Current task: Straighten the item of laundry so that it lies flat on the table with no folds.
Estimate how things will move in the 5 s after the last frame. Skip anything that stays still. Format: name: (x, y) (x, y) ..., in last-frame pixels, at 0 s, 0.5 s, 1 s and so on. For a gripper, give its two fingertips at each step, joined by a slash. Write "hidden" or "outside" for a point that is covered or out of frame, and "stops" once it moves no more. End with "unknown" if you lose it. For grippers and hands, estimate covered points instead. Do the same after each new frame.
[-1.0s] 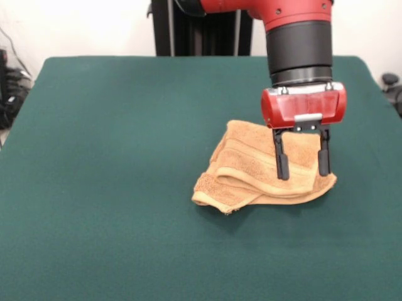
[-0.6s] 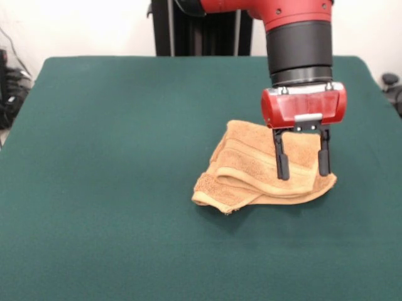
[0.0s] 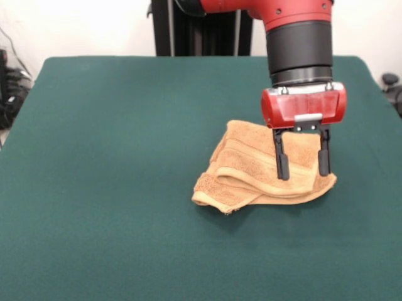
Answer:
gripper: (322, 175)/(292, 177) (323, 175)/(292, 178) (326, 175)/(296, 179) (334, 188)/(305, 197) (356, 191)/(329, 202) (384, 185)/(357, 198) (386, 184)/(359, 197) (394, 182)/(367, 196) outside/(375, 195) stops

